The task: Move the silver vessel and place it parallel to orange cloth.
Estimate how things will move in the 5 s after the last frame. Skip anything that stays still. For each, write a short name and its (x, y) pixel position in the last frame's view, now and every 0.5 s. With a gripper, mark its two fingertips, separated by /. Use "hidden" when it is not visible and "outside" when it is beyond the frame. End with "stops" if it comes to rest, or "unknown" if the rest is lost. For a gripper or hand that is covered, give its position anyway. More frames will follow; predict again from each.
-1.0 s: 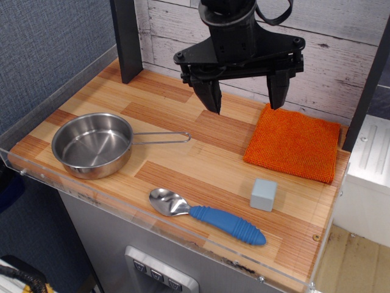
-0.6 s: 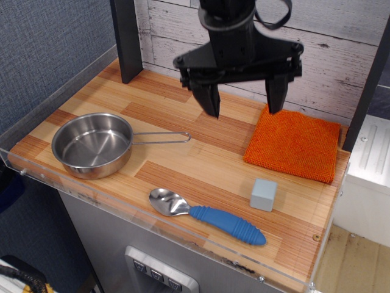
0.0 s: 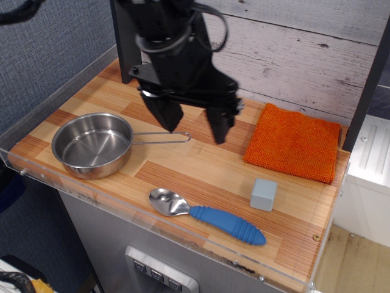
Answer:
silver pan with wire handle: (96, 145) (96, 145) (96, 145) (96, 145) (96, 145) (92, 147) (86, 151) (94, 123) (114, 90) (139, 89) (157, 96)
black robot gripper: (171, 131)/(220, 143) (142, 140)/(179, 158) (116, 146)/(147, 165) (98, 161)/(126, 181) (91, 166)/(115, 184) (97, 164)/(113, 178) (103, 165)/(115, 174) (110, 128)/(122, 137) (127, 93)/(138, 102) (150, 94)/(161, 104) (168, 102)/(178, 112)

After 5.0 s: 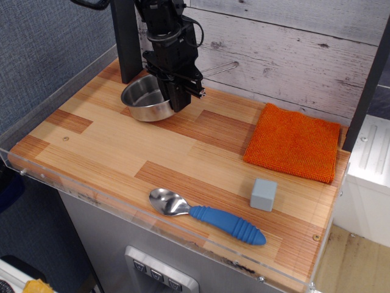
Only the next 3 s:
black robot gripper: (168, 102)/(178, 112) (164, 111)/(184, 122) (159, 112)/(189, 125) (151, 100)/(181, 111) (142, 73)/(175, 82) (133, 54)/(169, 64) (132, 51)/(168, 60)

